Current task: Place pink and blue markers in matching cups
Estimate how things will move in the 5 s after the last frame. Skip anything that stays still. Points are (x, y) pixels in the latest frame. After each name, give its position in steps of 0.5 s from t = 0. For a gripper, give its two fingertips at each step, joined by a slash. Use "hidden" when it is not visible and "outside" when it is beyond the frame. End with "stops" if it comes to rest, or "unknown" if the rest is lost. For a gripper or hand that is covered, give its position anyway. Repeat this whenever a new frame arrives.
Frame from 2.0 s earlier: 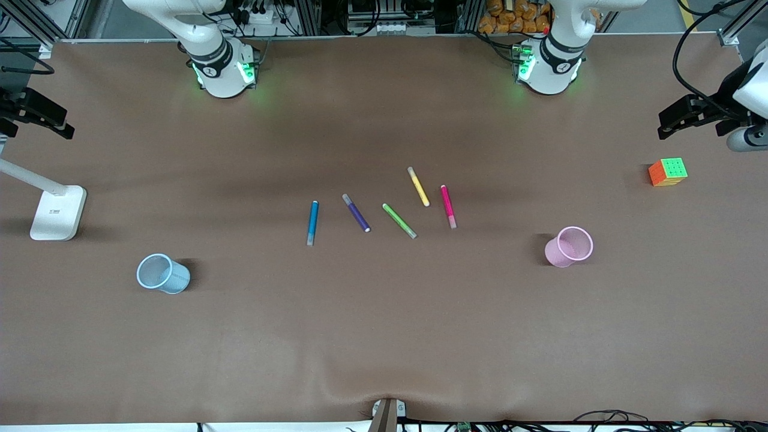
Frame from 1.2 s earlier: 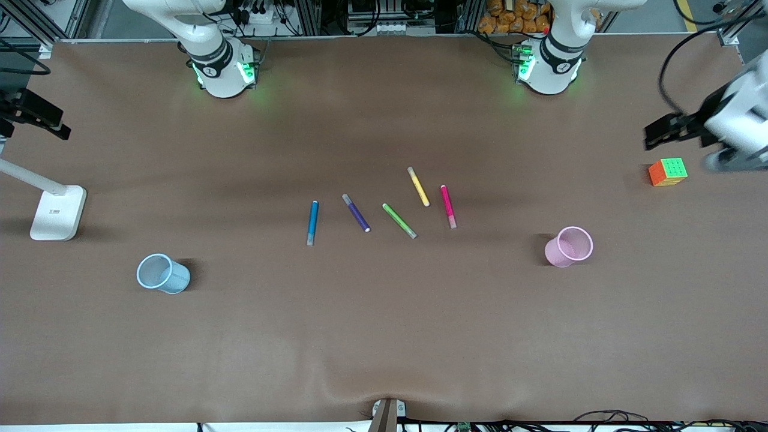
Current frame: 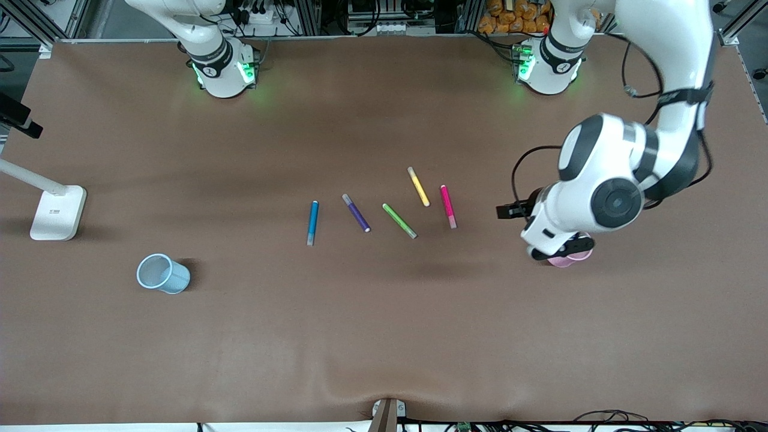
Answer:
pink marker: (449, 206) (449, 206) (449, 206) (449, 206) (448, 207) (446, 207) (467, 209) (520, 211) (558, 219) (576, 221) (595, 224)
robot's left gripper: (504, 211)/(541, 203) (484, 222)/(515, 212) (452, 220)/(476, 210) (441, 222)/(458, 214) (445, 221)/(456, 216) (447, 220)/(454, 217) (461, 224)/(466, 222) (540, 228)/(546, 225) (573, 235)/(579, 231) (597, 234)/(602, 229) (618, 235)/(622, 228)
robot's right gripper: outside/(39, 134) outside/(41, 134) outside/(46, 134) (22, 143)/(71, 144) (109, 184)/(149, 179) (198, 180)/(239, 180) (258, 217)/(297, 216) (287, 234)/(321, 230) (284, 234)/(316, 231) (288, 235)/(318, 233) (295, 232)/(325, 231)

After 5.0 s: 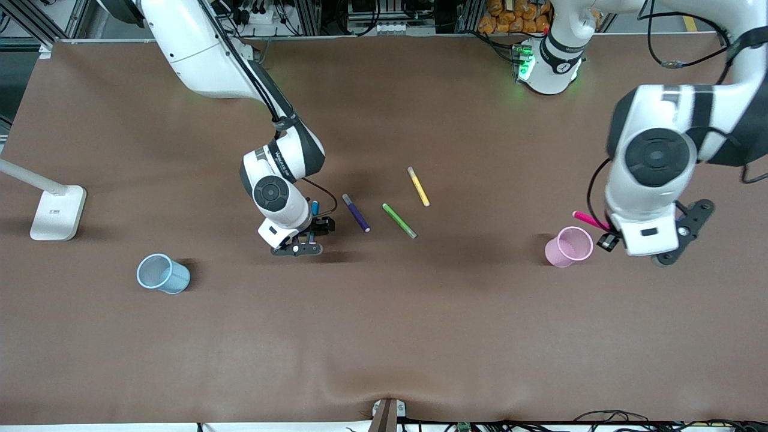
pink marker: (595, 224) (586, 228) hidden hidden hidden hidden hidden hidden hidden (576, 250) (576, 250)
blue marker: (312, 223) (312, 223) (307, 228) (293, 241) (276, 252) (260, 252) (232, 251) (177, 251) (138, 257) (120, 263) (130, 264)
robot's left gripper: (618, 235)/(622, 228) (613, 237)/(617, 230) (617, 237)/(621, 230) (610, 244)/(613, 238) (605, 246)/(607, 239) (600, 248)/(602, 241) (593, 250)/(597, 240) (574, 258)/(592, 226) (568, 250)/(601, 221) (586, 239)/(629, 219) (596, 233)/(643, 215)
robot's right gripper: (295, 232)/(325, 231) (304, 233)/(317, 233) (308, 237)/(313, 237) (291, 255)/(296, 253) (272, 266)/(277, 262) (270, 260)/(274, 255) (248, 257)/(251, 251) (196, 257)/(198, 250) (159, 265)/(161, 258) (139, 273)/(142, 267) (145, 273)/(148, 266)

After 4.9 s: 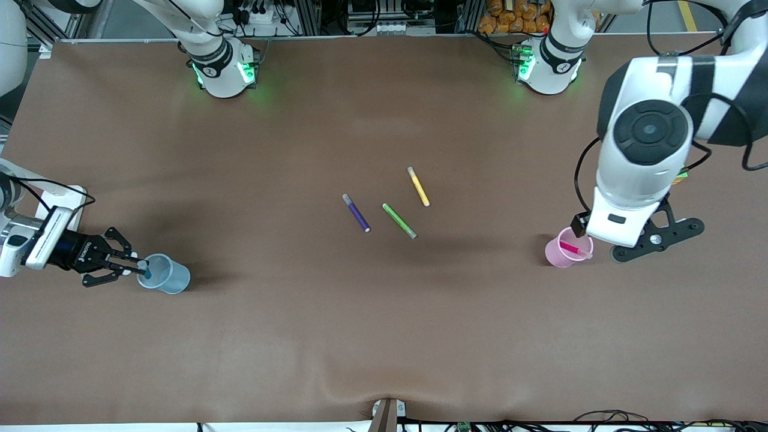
blue marker: (128, 264) (132, 264) (141, 264) (142, 264) (141, 264) (146, 269) (153, 276) stops
robot's left gripper: (593, 233)/(638, 214) (611, 227)/(662, 217) (661, 199)/(714, 195) (662, 167)/(716, 164) (650, 158)/(702, 156) (651, 142)/(702, 140) (662, 127)/(714, 124) stops
robot's right gripper: (145, 272)/(148, 265) (149, 271)/(151, 264) (160, 268)/(162, 261) (159, 267)/(161, 261) (157, 267)/(159, 261) (152, 276)/(159, 251) (144, 281)/(154, 244) (145, 282)/(155, 243) (129, 272)/(144, 233) (98, 265)/(124, 229) (45, 236)/(85, 209)

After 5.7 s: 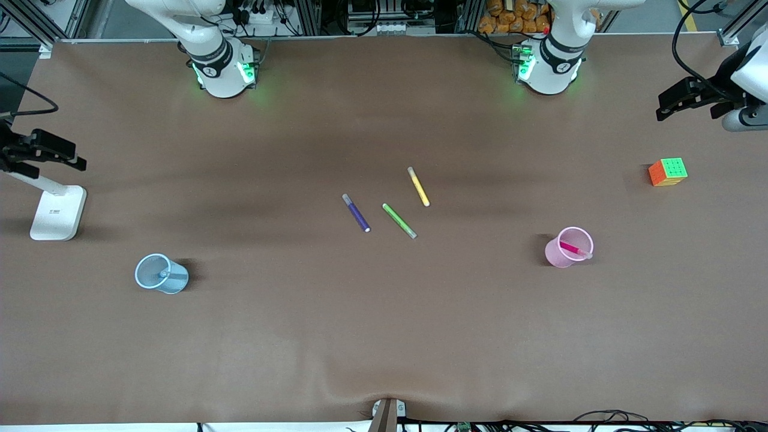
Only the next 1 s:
robot's right gripper: (40, 174)/(84, 166) (54, 152)/(99, 150) (58, 146)/(104, 144)

